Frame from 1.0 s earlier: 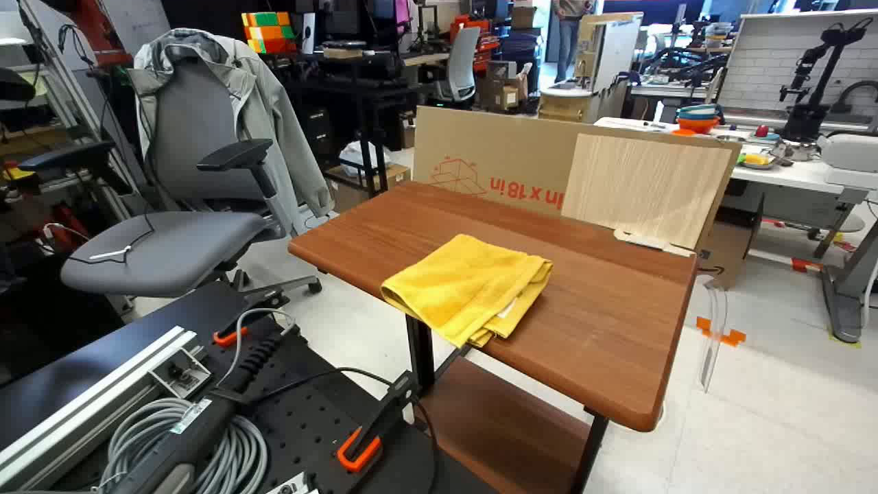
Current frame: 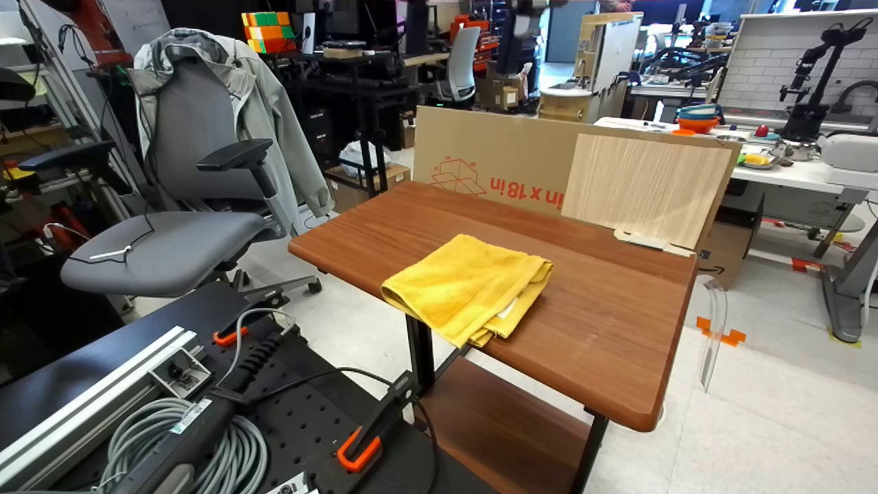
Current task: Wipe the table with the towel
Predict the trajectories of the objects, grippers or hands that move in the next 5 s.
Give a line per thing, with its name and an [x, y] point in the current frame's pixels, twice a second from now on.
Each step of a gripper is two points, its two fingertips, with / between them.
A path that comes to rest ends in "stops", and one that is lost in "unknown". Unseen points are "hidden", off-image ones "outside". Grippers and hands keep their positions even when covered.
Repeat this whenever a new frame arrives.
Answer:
yellow towel: [468, 287] [468, 287] [468, 287] [468, 287] [478, 288] [502, 280] [503, 256] [459, 239] [448, 245] [435, 238] [418, 226]
gripper: [505, 74]/[421, 57] [571, 253]/[512, 213] [576, 296]/[518, 252] [507, 289]/[455, 255] [489, 320]/[445, 288] [529, 326]/[487, 291] [512, 287]/[476, 259] [466, 267]/[434, 243] [462, 271]/[426, 247] [447, 266]/[411, 244] [385, 256]/[349, 238]

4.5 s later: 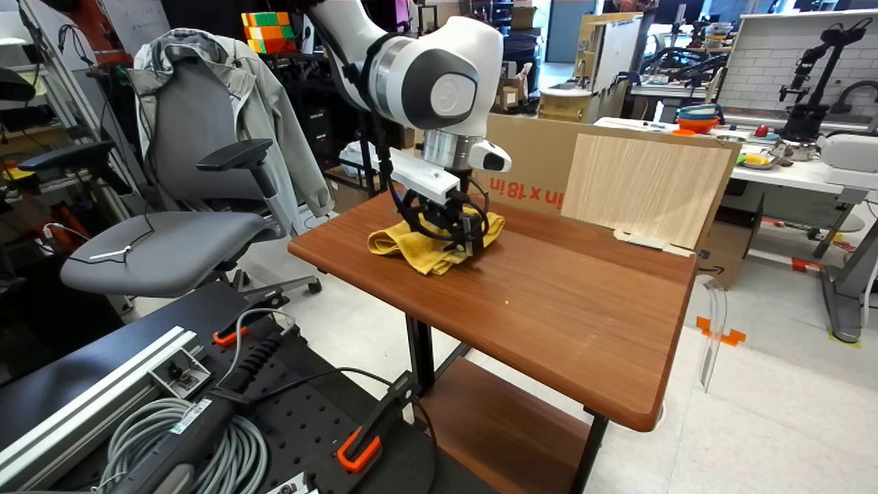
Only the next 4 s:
yellow towel: [436, 239] [419, 227] [402, 215] [449, 213] [545, 239] [569, 277] [529, 292] [465, 273] [401, 254]
gripper: [450, 267]/[414, 245] [388, 257]/[351, 238] [393, 242]/[362, 221] [440, 229]/[414, 206] [556, 265]/[524, 235] [585, 309]/[550, 271] [524, 348]/[487, 306] [436, 307]/[400, 276] [419, 257]/[381, 234]

